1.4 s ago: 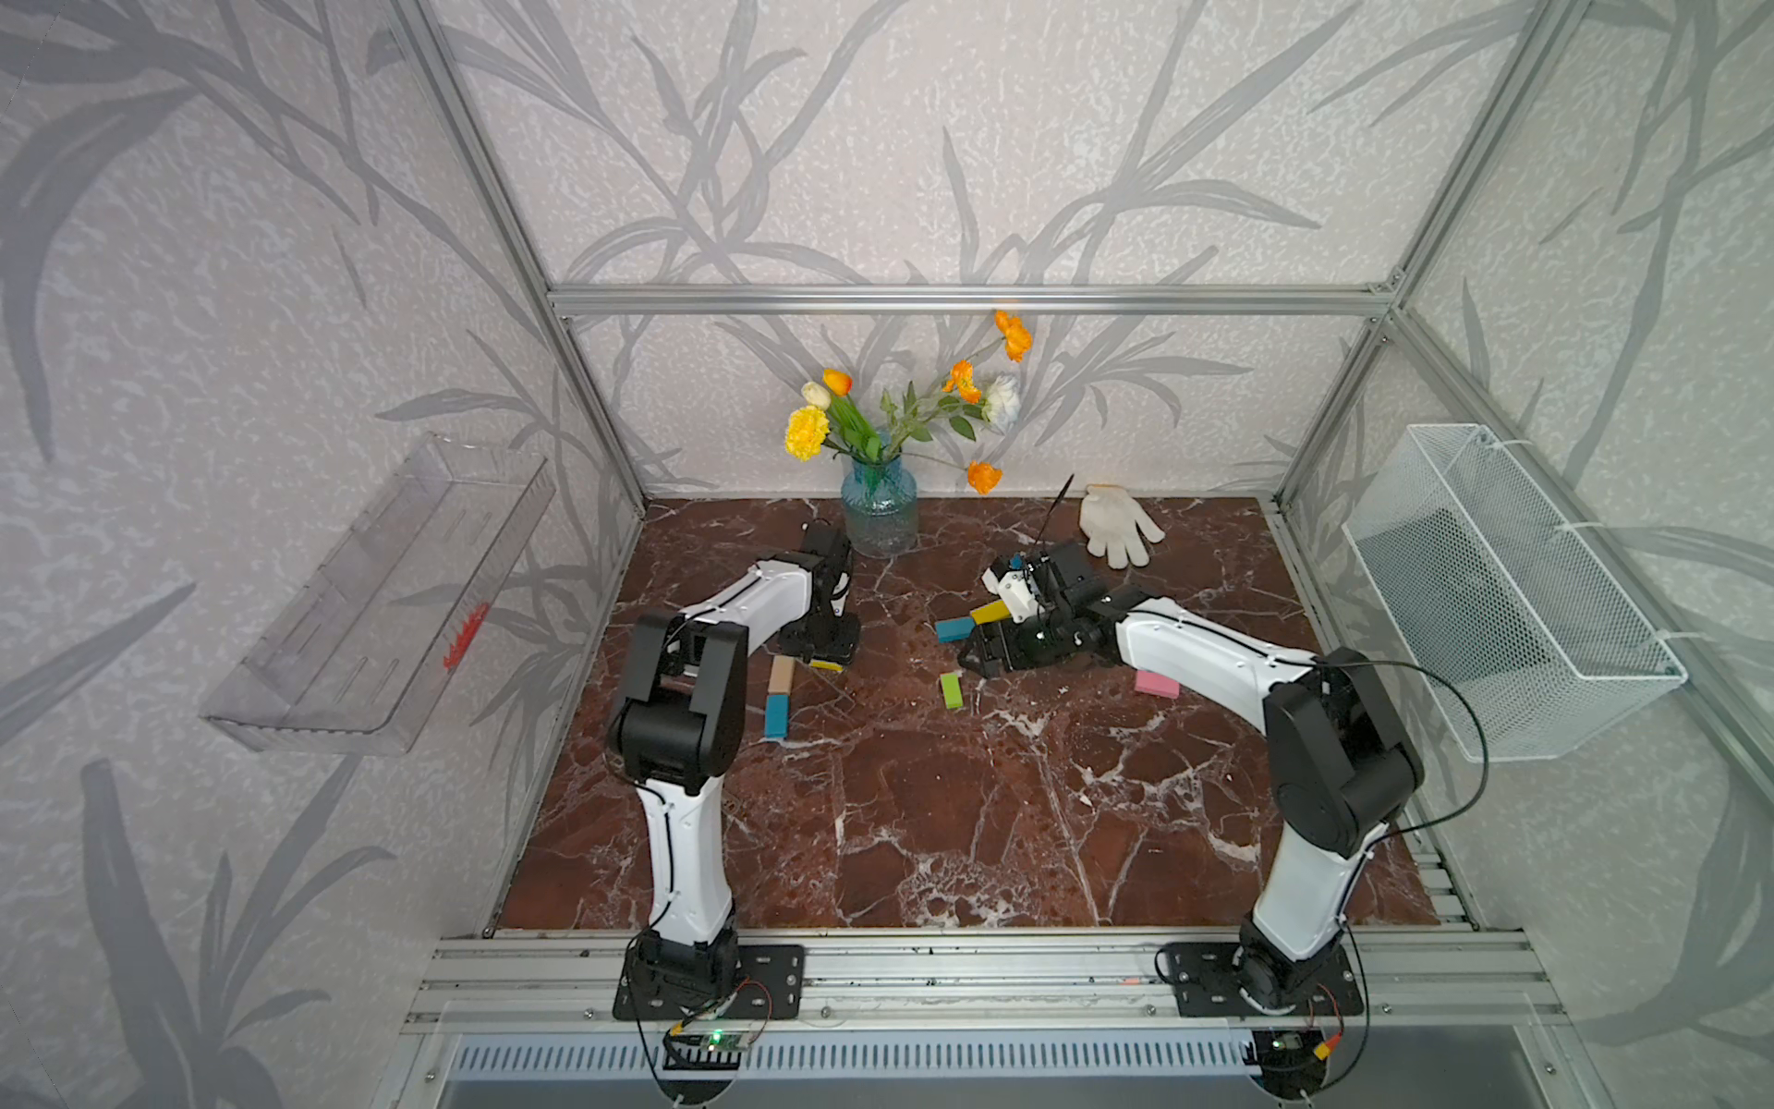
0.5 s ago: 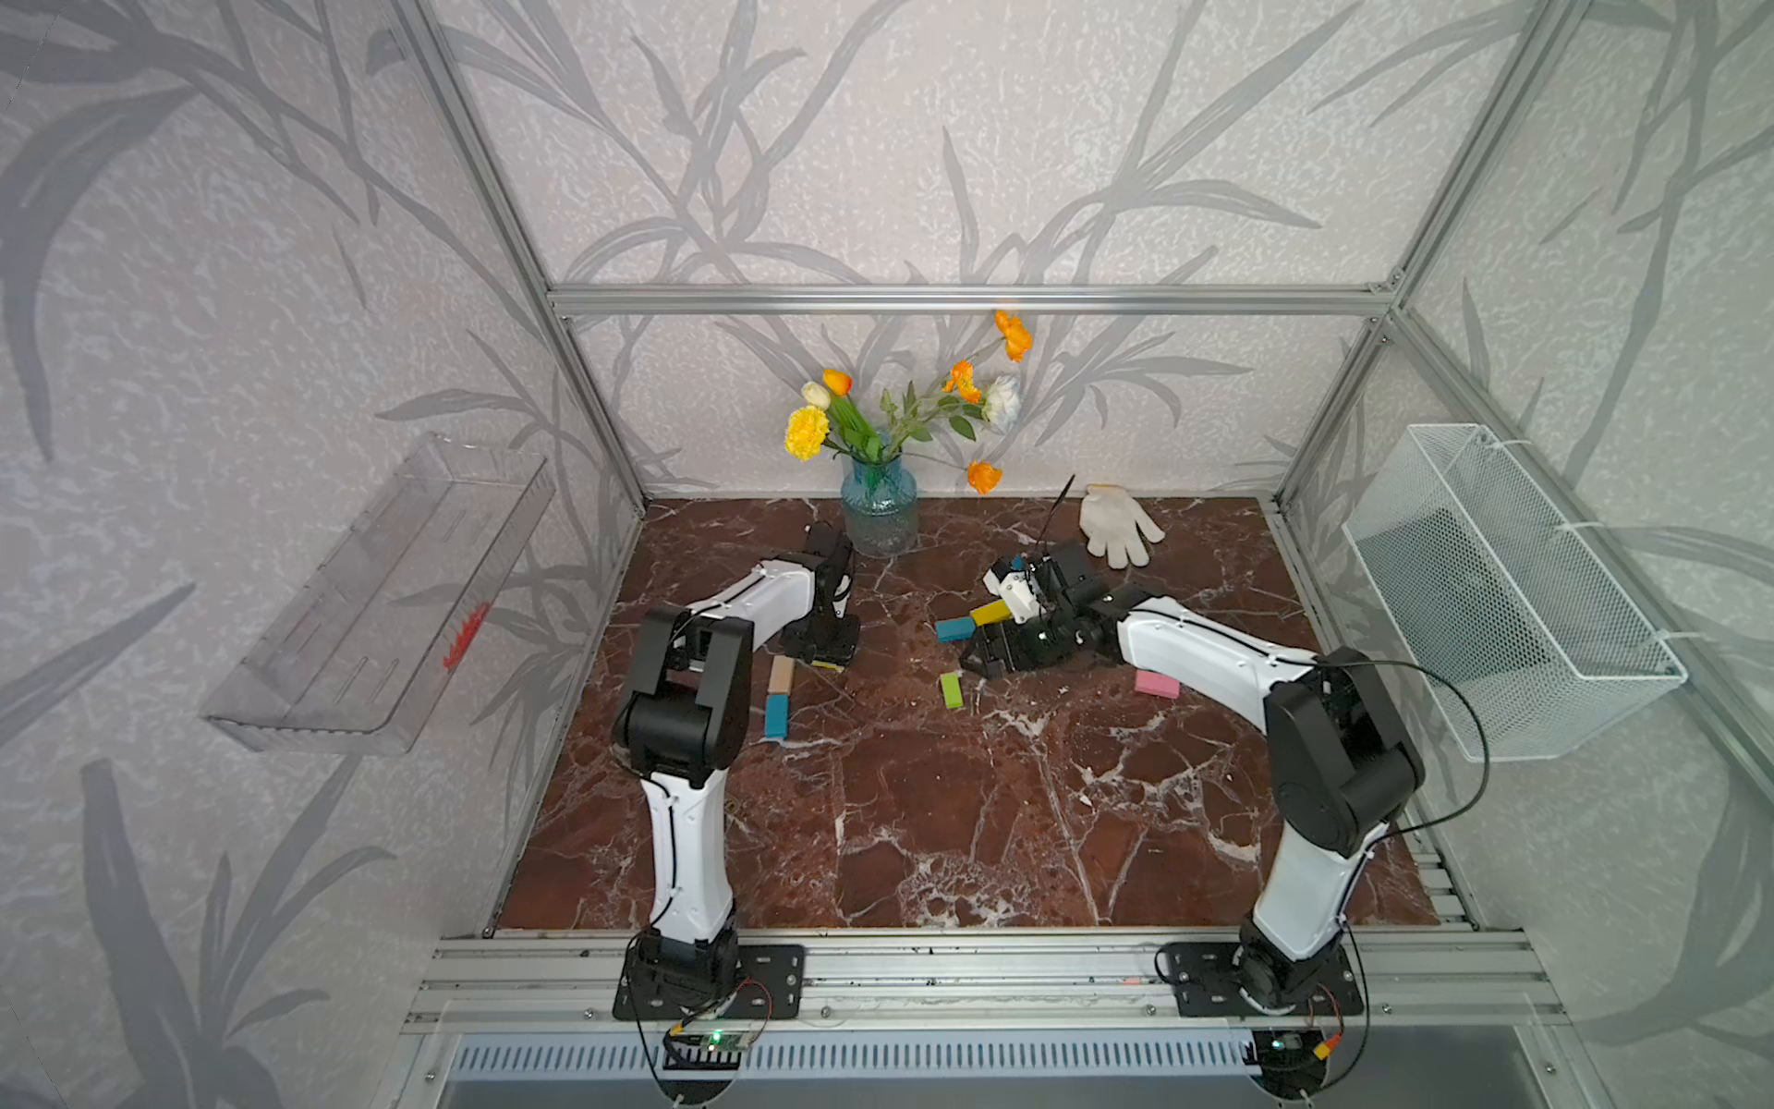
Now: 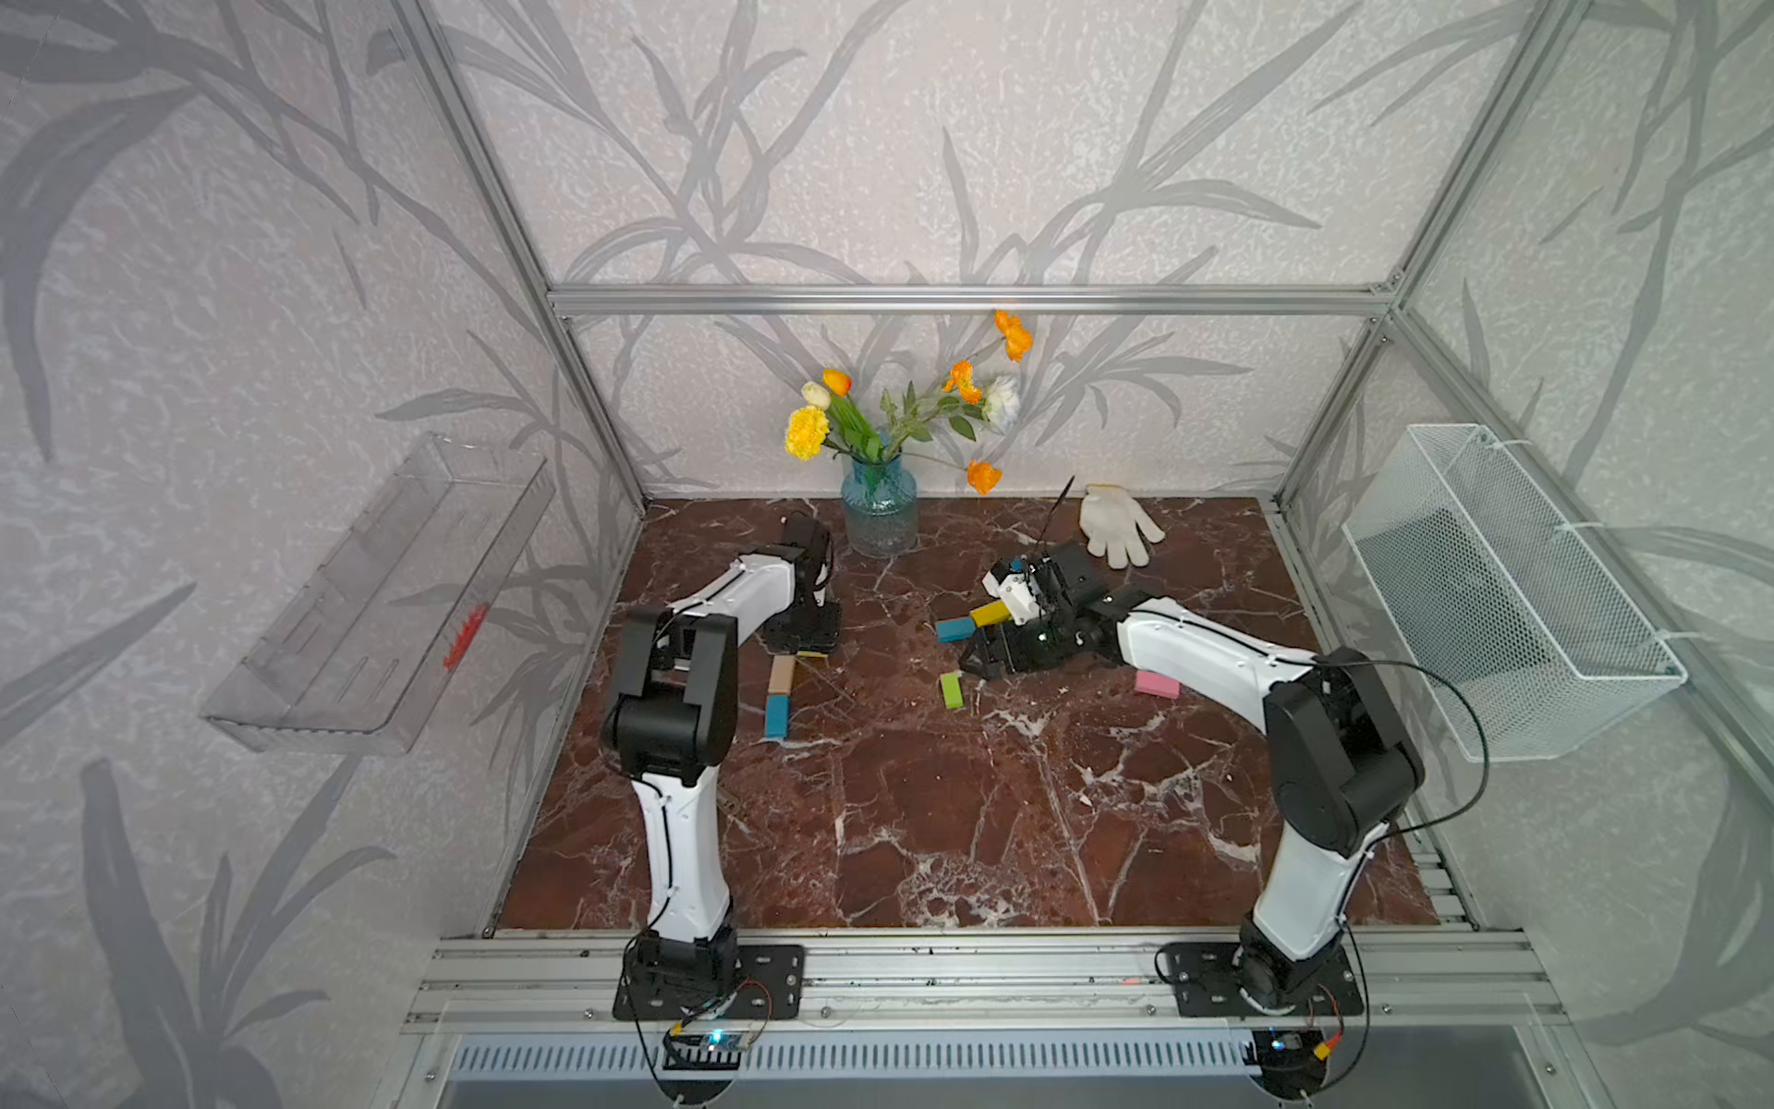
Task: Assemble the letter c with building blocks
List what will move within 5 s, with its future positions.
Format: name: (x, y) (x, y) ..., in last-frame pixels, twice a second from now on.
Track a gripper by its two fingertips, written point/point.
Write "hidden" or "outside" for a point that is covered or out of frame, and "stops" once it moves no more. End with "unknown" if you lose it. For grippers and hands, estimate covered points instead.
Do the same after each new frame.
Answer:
robot's left gripper: (799, 646)/(830, 648) (783, 641)/(815, 642) (780, 640)/(813, 641) (780, 640)/(813, 642) (777, 642)/(811, 644) (777, 643)/(811, 645) (777, 650)/(812, 653) (776, 648)/(813, 651) (783, 623)/(821, 623) (846, 665)/(888, 661) (921, 686)/(965, 681)
robot's right gripper: (962, 664)/(1005, 657) (962, 665)/(1005, 658) (961, 665)/(1004, 658) (961, 665)/(1003, 659) (960, 665)/(1002, 660) (959, 666)/(1001, 660) (959, 666)/(1001, 660) (959, 667)/(1001, 661) (971, 676)/(1014, 669) (1026, 682)/(1074, 686) (1074, 701)/(1122, 716)

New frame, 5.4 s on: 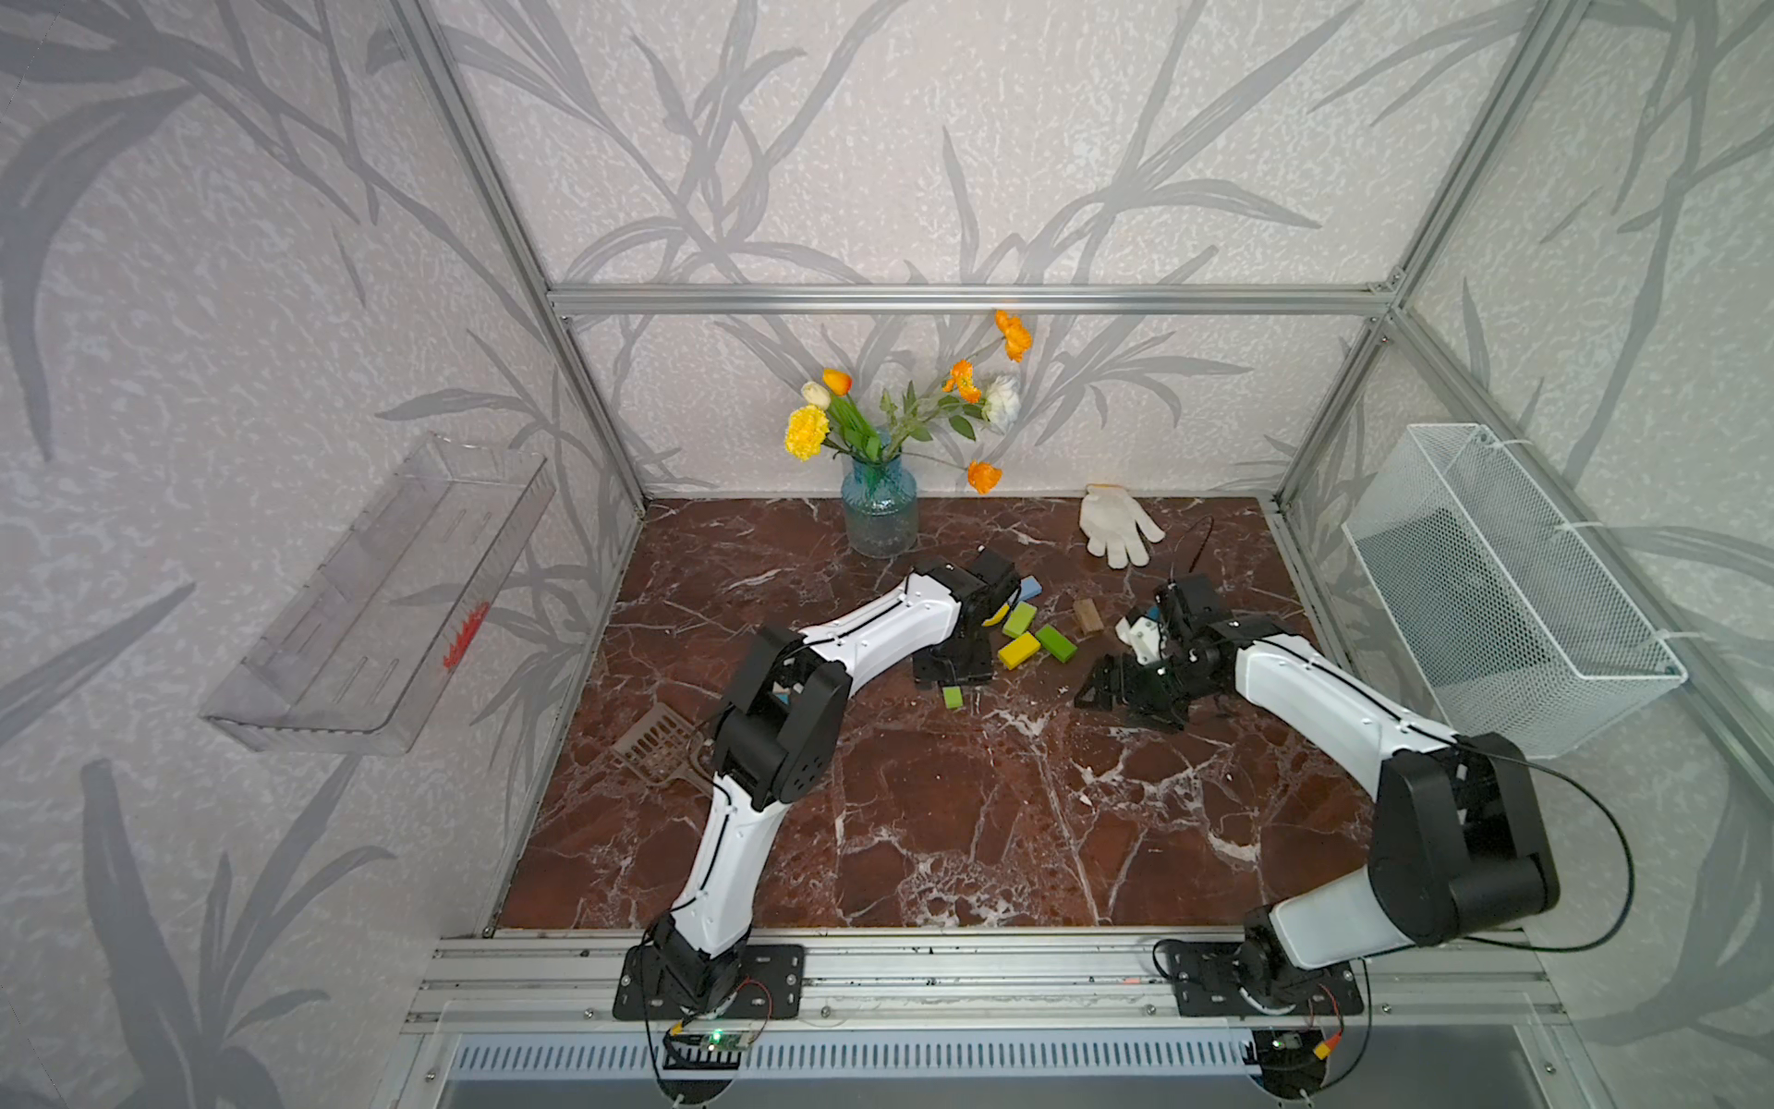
lime green block: (951, 690) (951, 690) (951, 690) (902, 721) (852, 751) (805, 770) (793, 771) (789, 767) stops
robot's left gripper: (932, 685)/(970, 682) (937, 690)/(967, 689) (944, 692)/(963, 693) (925, 707)/(940, 710) (848, 754)/(865, 752) (785, 779)/(798, 766) (791, 775)/(800, 761) (777, 776)/(785, 761) (777, 770)/(785, 754) (771, 766)/(784, 740) (767, 773)/(771, 767)
robot's right gripper: (1077, 704)/(1123, 721) (1083, 706)/(1127, 724) (1085, 703)/(1129, 721) (1082, 703)/(1124, 720) (1063, 711)/(1104, 726) (1036, 711)/(1077, 724) stops

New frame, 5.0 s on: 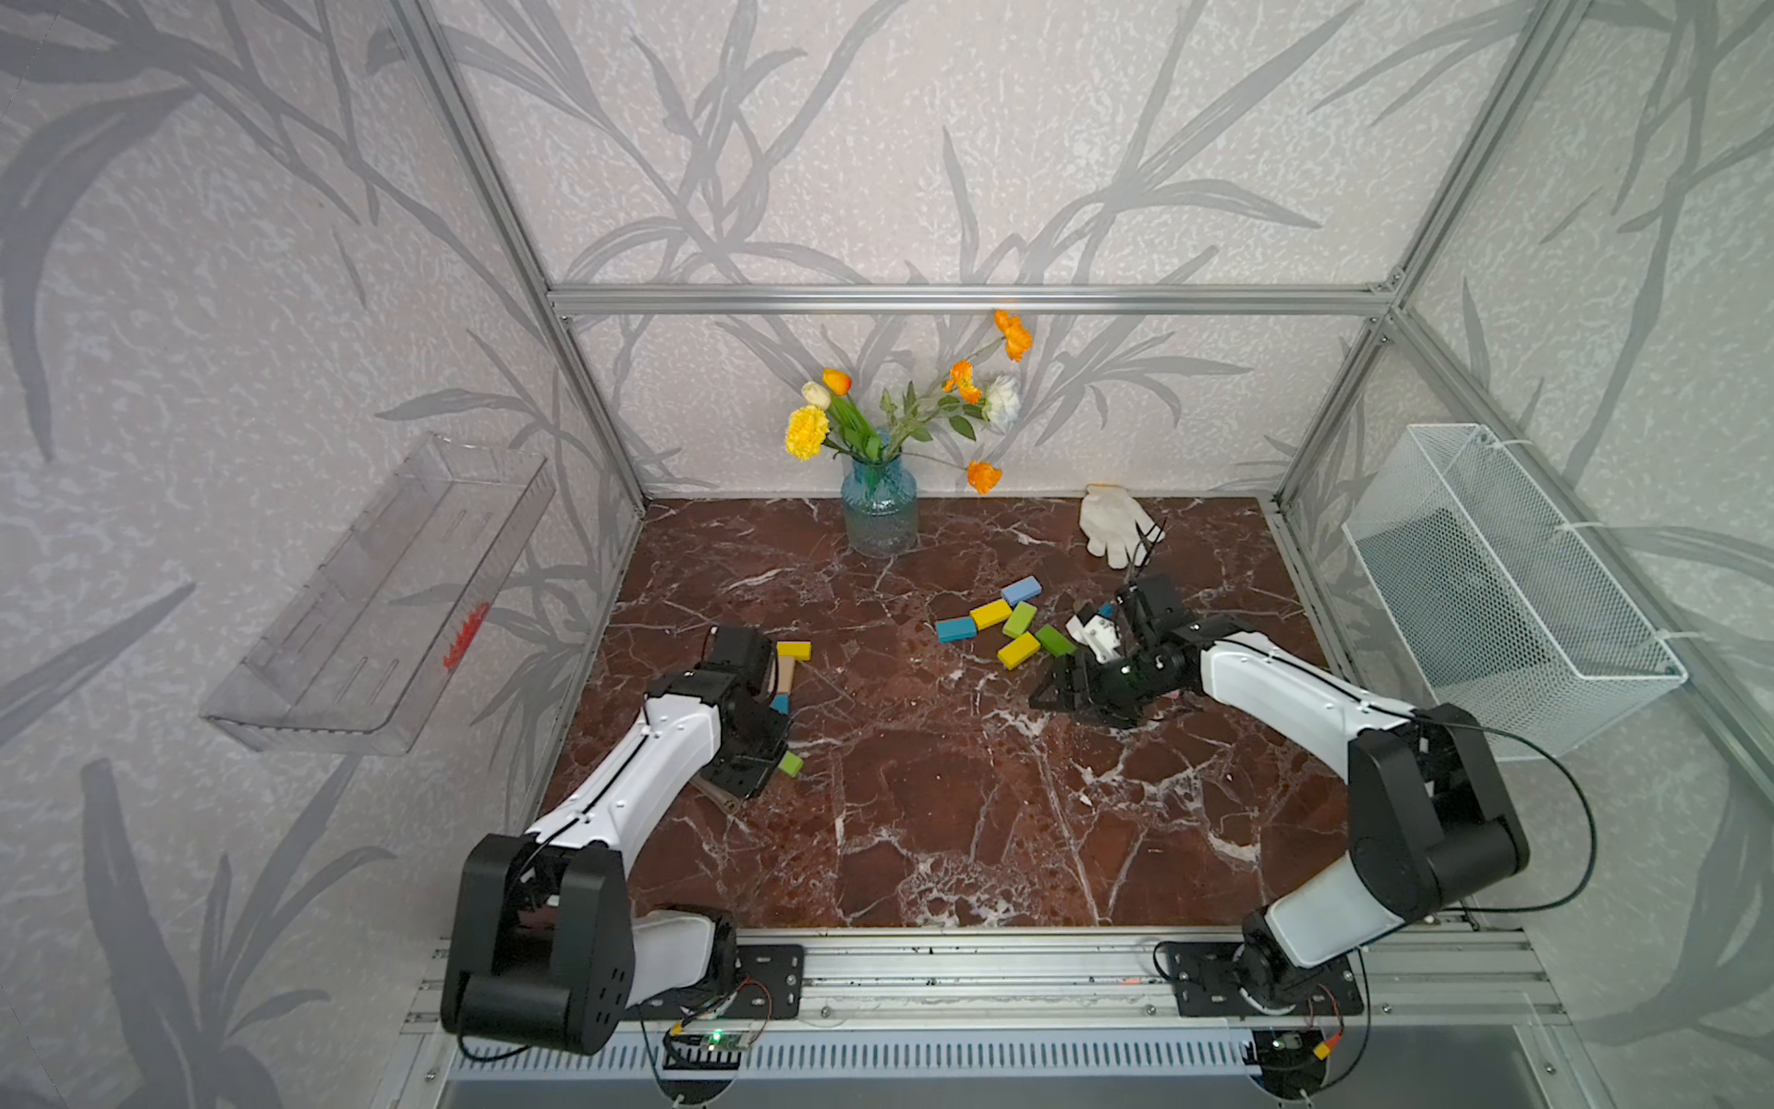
robot's left gripper: (767, 773)/(771, 767) (778, 795)/(779, 793) (784, 778)/(785, 777) (773, 772)/(775, 770) (771, 769)/(772, 767) (770, 762)/(772, 760) (767, 758)/(768, 756) (788, 754)/(789, 752) (816, 743)/(818, 742) (819, 756)/(820, 755) (820, 760)/(822, 759)

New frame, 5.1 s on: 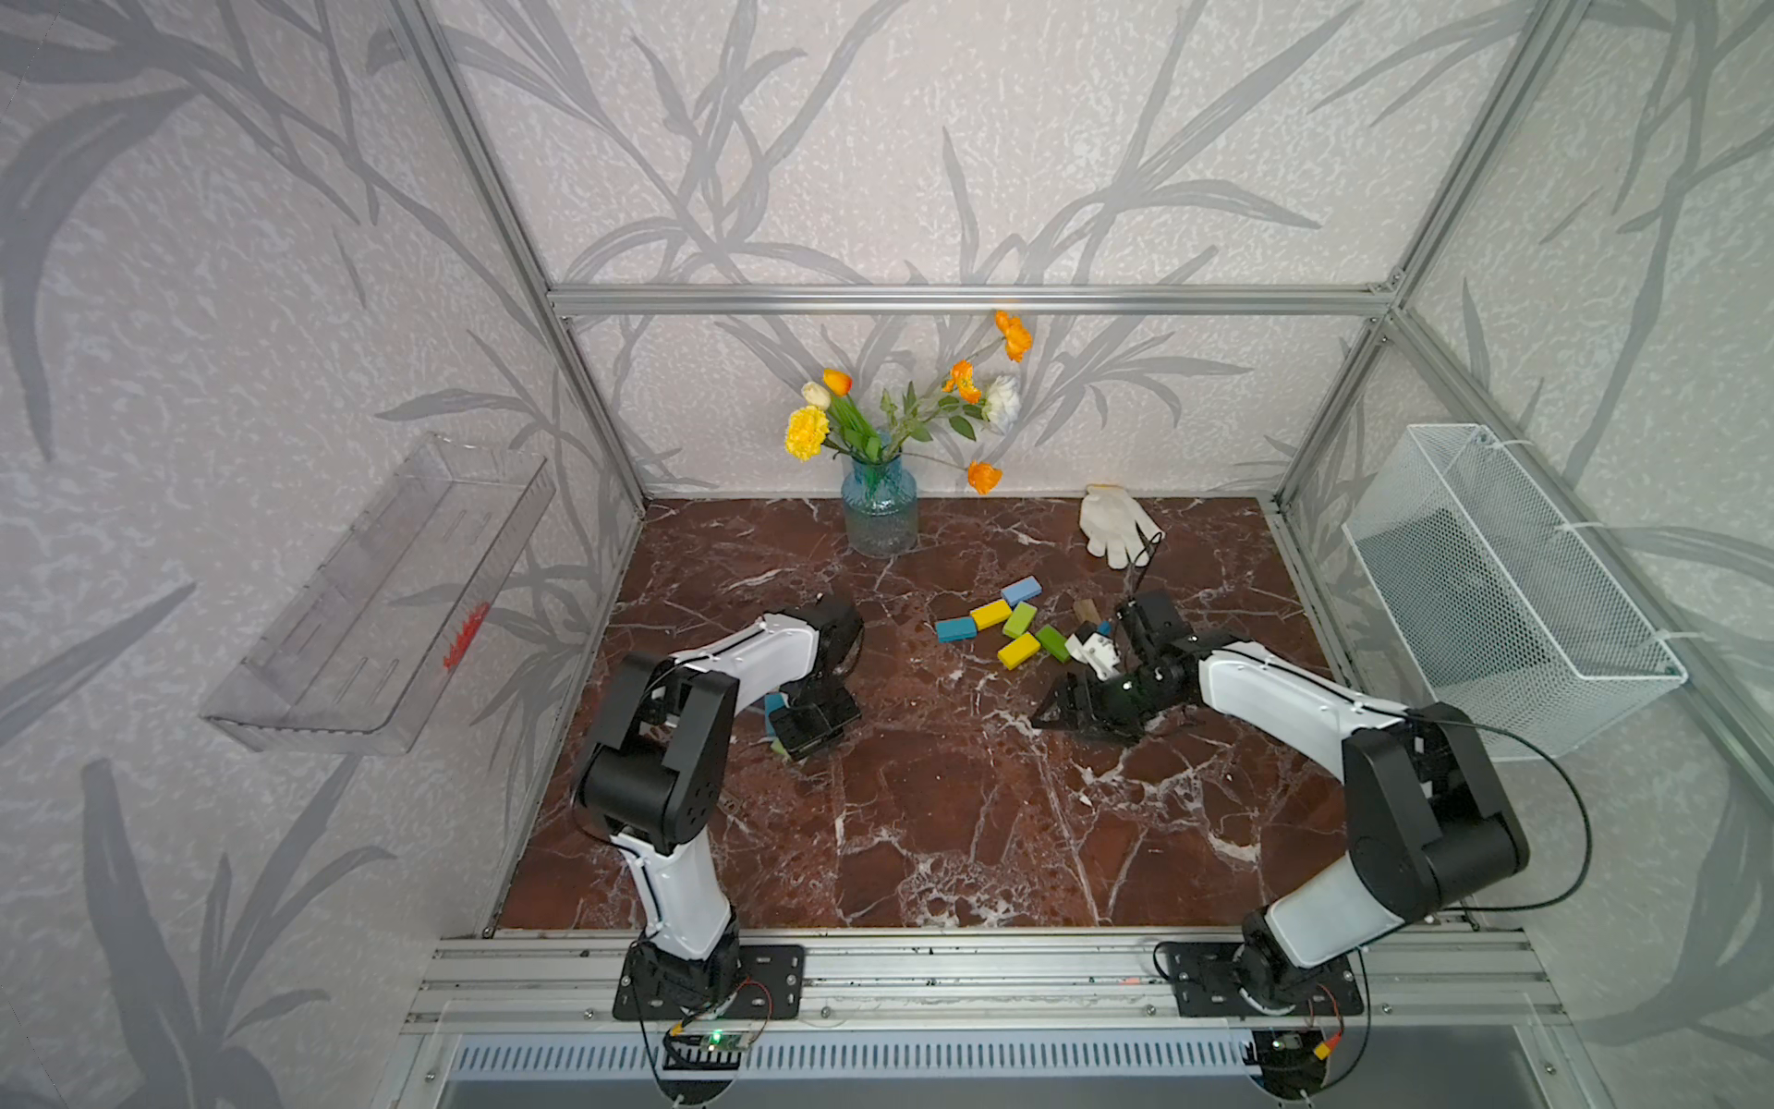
robot's left gripper: (821, 756)/(823, 755) (815, 753)/(817, 752) (811, 749)/(812, 748) (810, 762)/(812, 762) (806, 777)/(807, 777) (807, 774)/(809, 773) (803, 764)/(805, 763) (810, 730)/(814, 729) (765, 703)/(791, 697) stops
robot's right gripper: (1034, 724)/(1074, 737) (1034, 724)/(1074, 737) (1034, 724)/(1074, 737) (1030, 727)/(1070, 740) (1028, 728)/(1069, 741) (1028, 728)/(1069, 741) (1023, 727)/(1061, 741) (1014, 728)/(1052, 741) (1010, 727)/(1048, 736) (996, 722)/(1036, 730) (995, 720)/(1035, 730)

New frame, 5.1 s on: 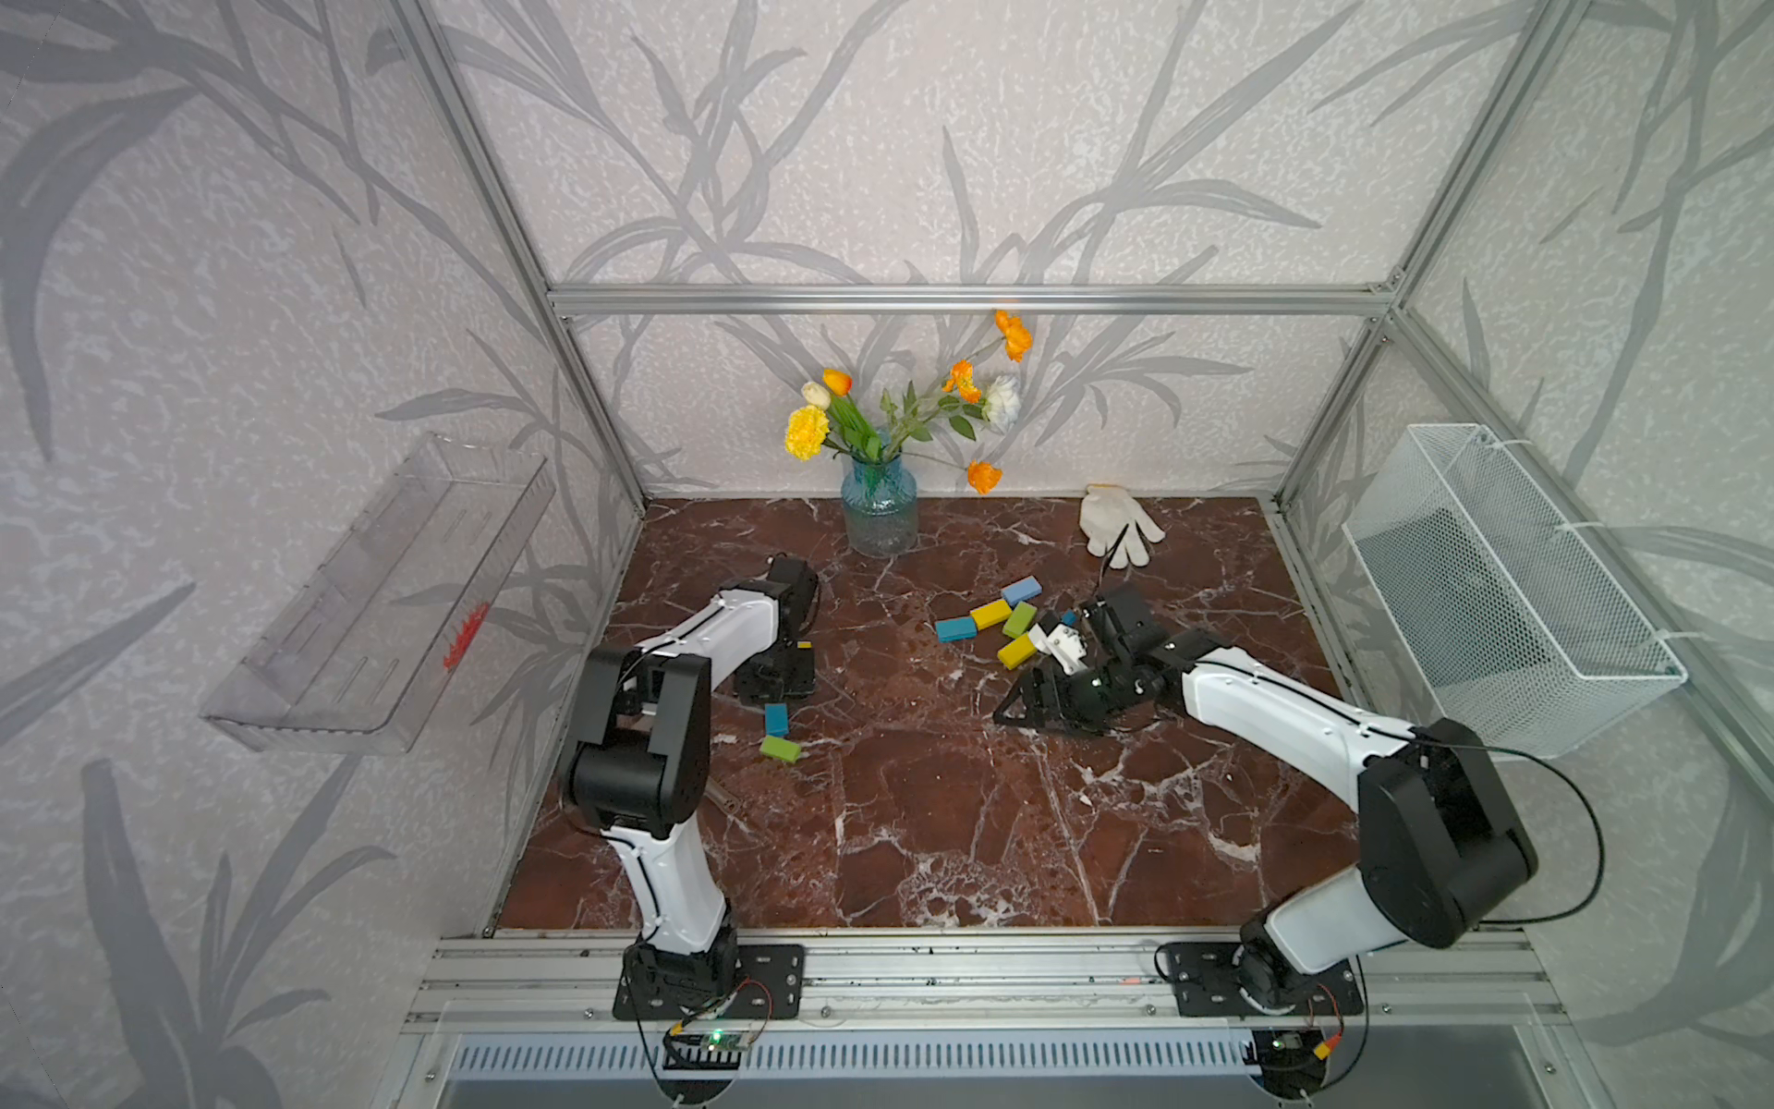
robot's left gripper: (761, 703)/(791, 702) (762, 709)/(788, 709) (764, 710)/(787, 710) (766, 709)/(788, 710) (765, 709)/(789, 710) (760, 698)/(789, 697) (761, 733)/(773, 730) (764, 790)/(765, 789) (783, 789)/(785, 787) (781, 769)/(782, 767) (782, 758)/(783, 757)

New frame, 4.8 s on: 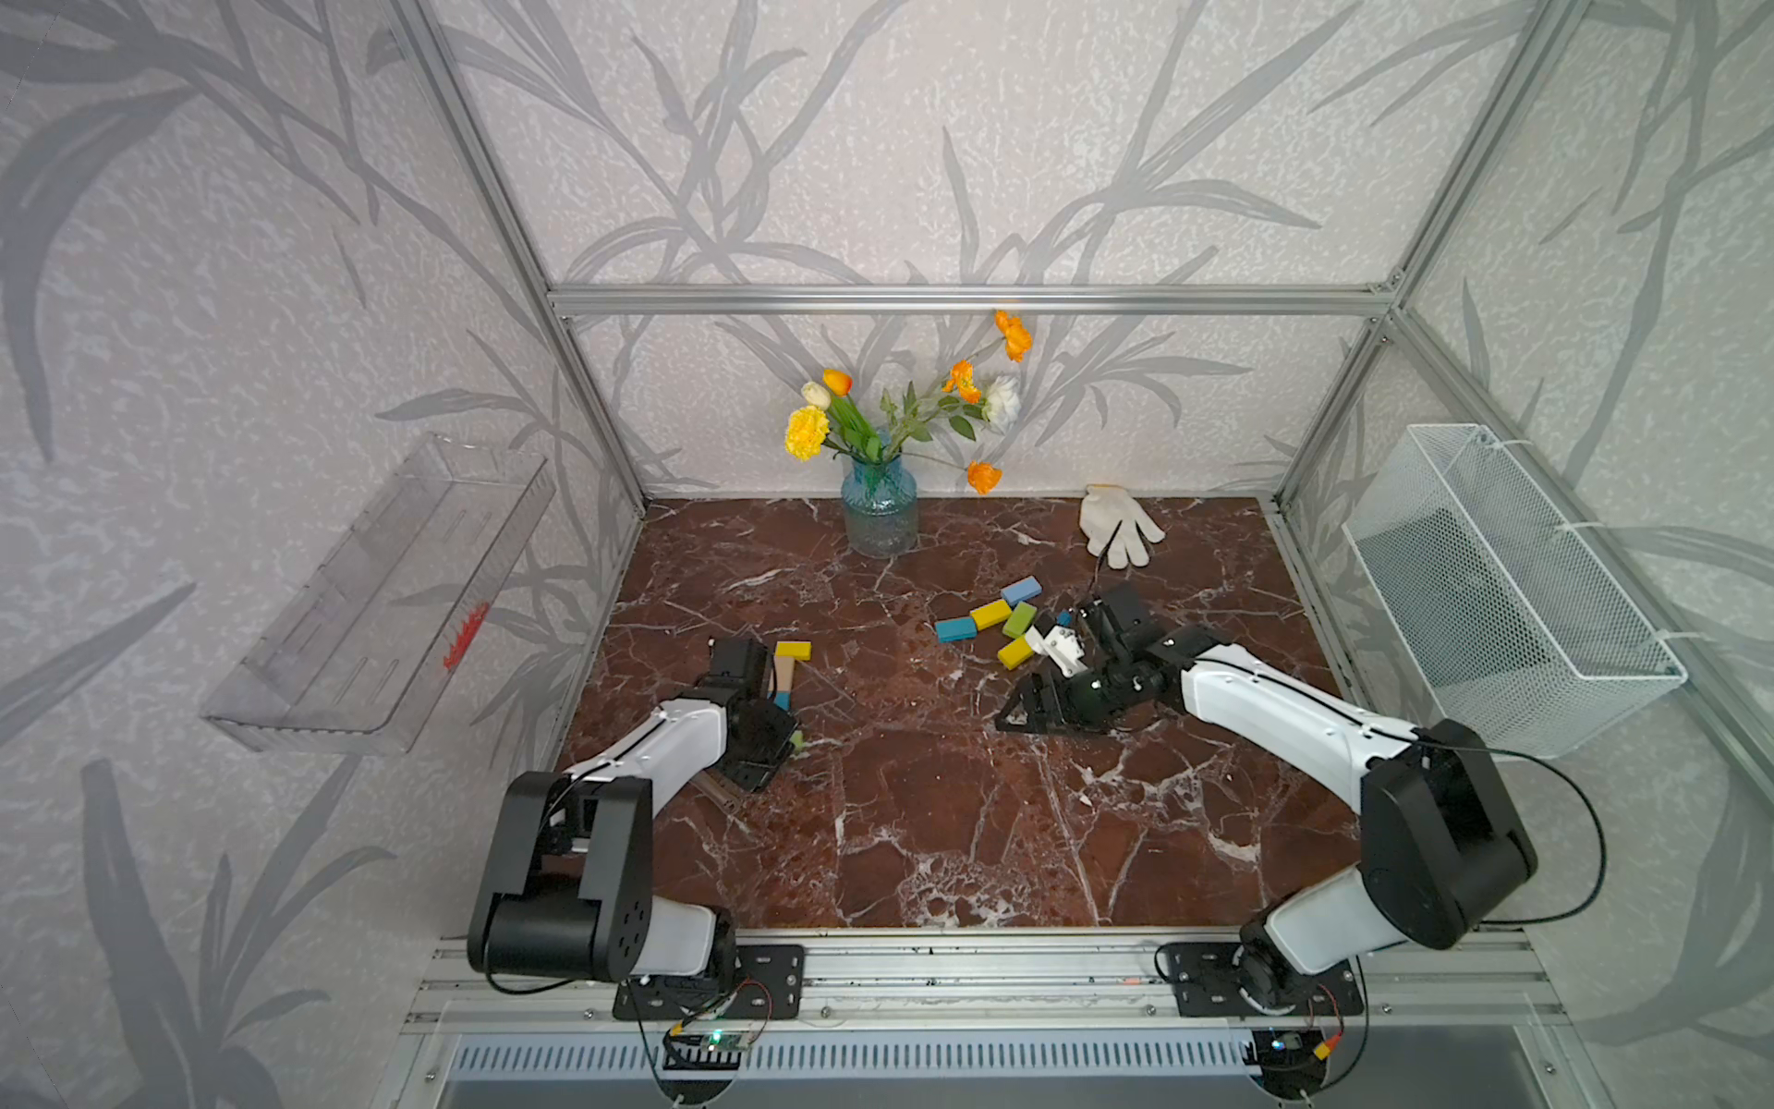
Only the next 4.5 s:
robot's left gripper: (782, 759)/(783, 758) (771, 774)/(772, 773) (782, 754)/(783, 753) (802, 743)/(804, 742) (777, 698)/(791, 693) (758, 695)/(782, 689) (765, 681)/(790, 677) (782, 678)/(808, 673) stops
robot's right gripper: (997, 726)/(1037, 731) (997, 726)/(1037, 731) (994, 726)/(1034, 730) (993, 722)/(1032, 727) (996, 711)/(1037, 711) (999, 710)/(1044, 704) (998, 689)/(1044, 680) (991, 677)/(1036, 652) stops

